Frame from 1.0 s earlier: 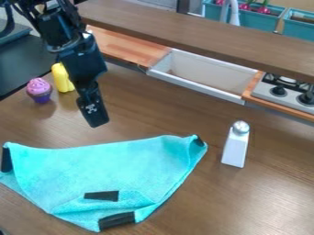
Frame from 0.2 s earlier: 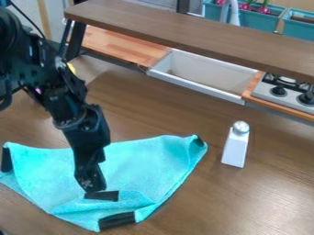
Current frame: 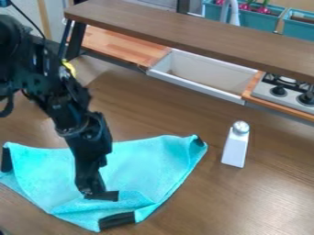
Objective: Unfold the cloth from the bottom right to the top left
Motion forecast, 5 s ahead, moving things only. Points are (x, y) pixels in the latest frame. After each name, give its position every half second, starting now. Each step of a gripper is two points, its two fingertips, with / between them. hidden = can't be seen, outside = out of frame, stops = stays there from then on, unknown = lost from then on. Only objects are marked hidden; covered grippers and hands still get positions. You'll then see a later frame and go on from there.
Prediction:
turquoise cloth: (104, 177) (104, 177) (104, 177) (104, 177) (104, 177) (104, 177) (103, 176) (103, 176) (102, 170) (100, 158) (101, 156)
black robot gripper: (93, 196)/(92, 185) (105, 201)/(101, 189) (108, 203)/(104, 191) (105, 210)/(103, 195) (103, 210)/(102, 198) (100, 209)/(100, 201) (98, 196)/(100, 191) (97, 167)/(100, 163) (102, 127)/(104, 124) (105, 97)/(102, 94) (106, 92)/(104, 89)

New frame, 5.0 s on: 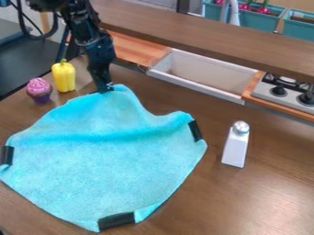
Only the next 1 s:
black robot gripper: (106, 92)/(104, 89) (107, 89)/(105, 86) (101, 85)/(99, 82)

